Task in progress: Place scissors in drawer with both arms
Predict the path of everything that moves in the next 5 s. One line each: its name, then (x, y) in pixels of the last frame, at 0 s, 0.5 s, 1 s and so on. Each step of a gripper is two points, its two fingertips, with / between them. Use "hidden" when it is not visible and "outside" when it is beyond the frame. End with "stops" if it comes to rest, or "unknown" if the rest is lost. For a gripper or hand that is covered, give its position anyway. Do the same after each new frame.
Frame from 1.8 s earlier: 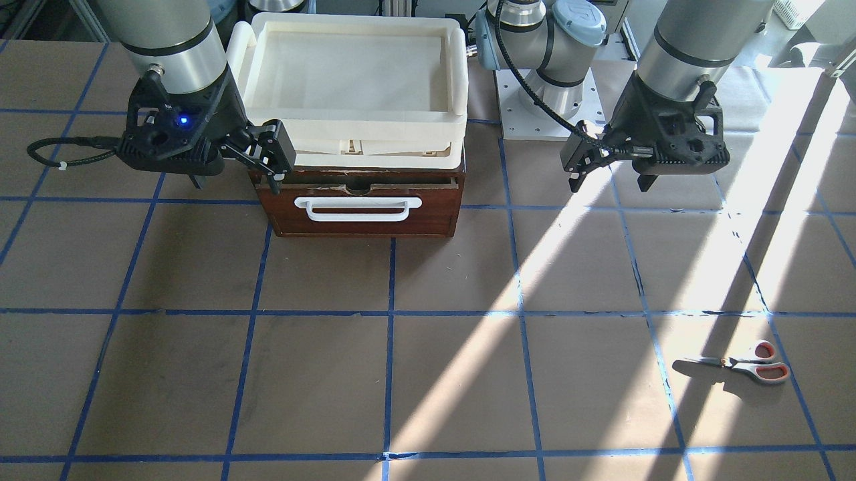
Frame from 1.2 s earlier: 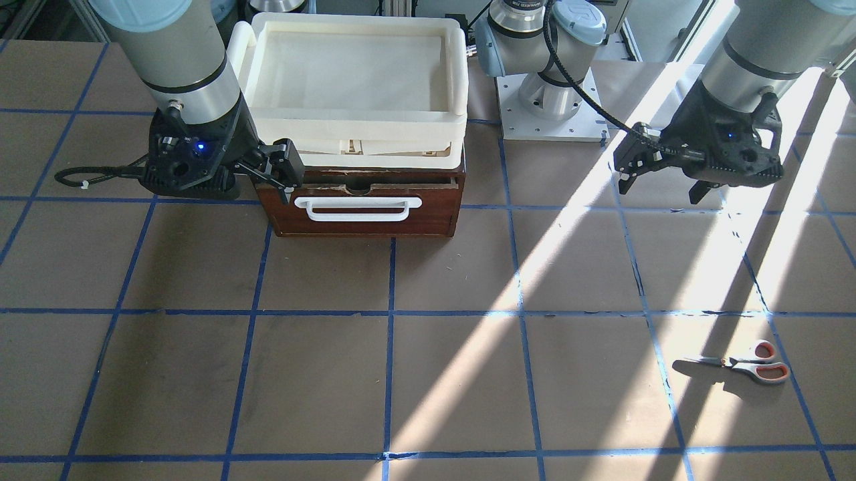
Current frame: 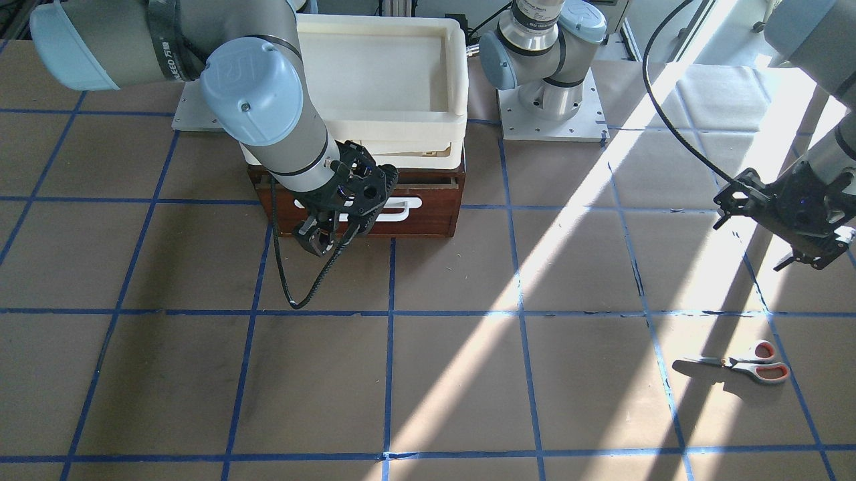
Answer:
orange-handled scissors: (746, 363) (746, 363) (746, 363) (746, 363) (746, 363) (746, 363) (746, 363) (745, 362) (734, 360) (723, 357) (708, 354)
wooden drawer with white handle: (361, 199) (361, 199) (361, 199) (361, 199) (361, 199) (361, 199) (361, 200) (361, 204) (361, 211) (360, 218) (360, 225)
robot's left gripper: (772, 266)/(717, 229) (785, 317)/(743, 271) (777, 352)/(750, 304) (767, 372)/(744, 325) (753, 378)/(732, 332) (744, 382)/(725, 338) (740, 380)/(725, 344) (737, 372)/(729, 354) (741, 376)/(733, 357) (738, 377)/(729, 357) (707, 367)/(697, 346)
robot's right gripper: (366, 192)/(337, 241) (361, 212)/(356, 265) (362, 215)/(364, 266) (359, 214)/(362, 264) (359, 208)/(362, 258) (360, 207)/(363, 256) (361, 214)/(364, 258) (363, 234)/(366, 275) (367, 262)/(370, 304) (367, 275)/(370, 318) (364, 288)/(367, 333)

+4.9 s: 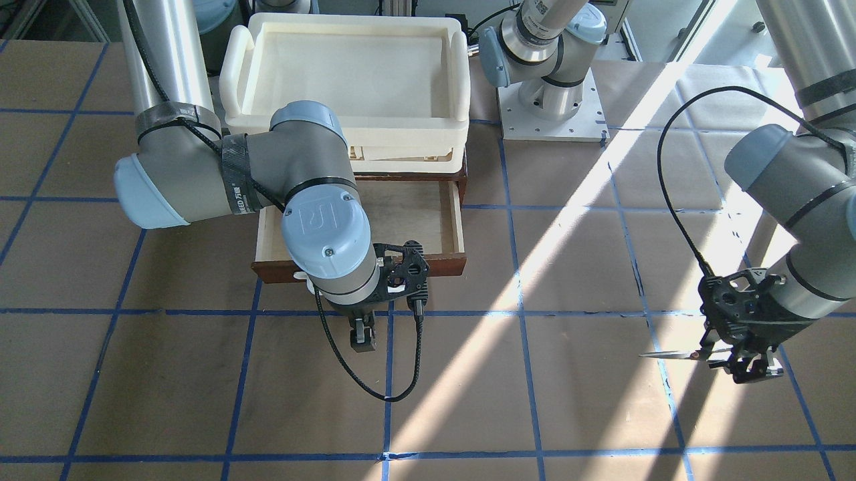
orange-handled scissors: (713, 355) (672, 340) (631, 325) (591, 310) (534, 285) (478, 261) (441, 243) (411, 227) (401, 224) (399, 229) (398, 235)
robot's left gripper: (711, 368)/(701, 347) (665, 356)/(656, 334) (625, 340)/(616, 318) (584, 324)/(576, 302) (548, 307)/(543, 285) (467, 276)/(463, 256) (421, 252)/(418, 233) (396, 239)/(394, 220) (390, 236)/(389, 217) (388, 238)/(389, 219) (387, 243)/(388, 215)
robot's right gripper: (365, 287)/(368, 331) (359, 294)/(362, 341) (359, 300)/(362, 346) (359, 308)/(362, 358) (343, 289)/(334, 348) (319, 217)/(276, 266) (304, 159)/(241, 183) (299, 156)/(232, 167) (288, 154)/(219, 154) stops

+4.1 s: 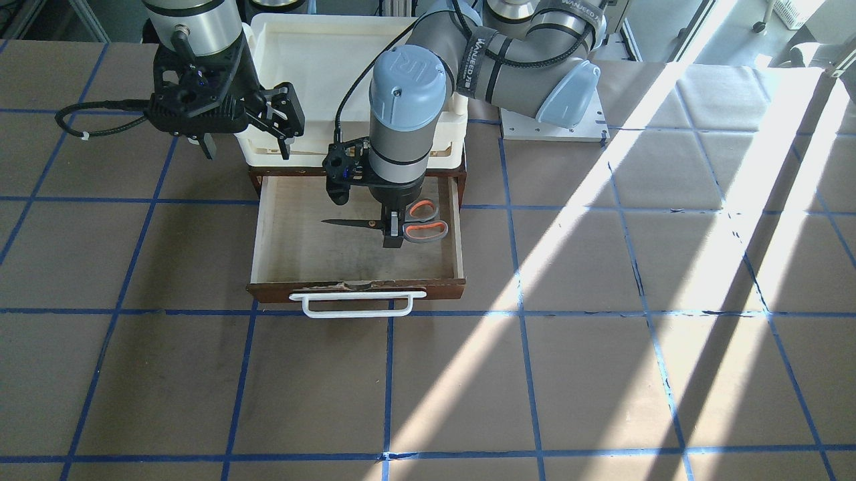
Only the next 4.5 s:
robot's left gripper: (389, 236)/(388, 217) (388, 238)/(388, 220) (388, 245)/(388, 209) (400, 231)/(393, 189) (465, 217)/(430, 178) (559, 206)/(494, 182) (641, 199)/(572, 190) (641, 195)/(576, 190) stops
robot's right gripper: (286, 155)/(217, 154) (285, 156)/(217, 153) (285, 156)/(217, 154) (286, 157)/(218, 155) (286, 158)/(218, 155) (286, 157)/(218, 155) (286, 157)/(218, 155) (287, 155)/(219, 153) (272, 161)/(203, 158) (254, 164)/(185, 159)

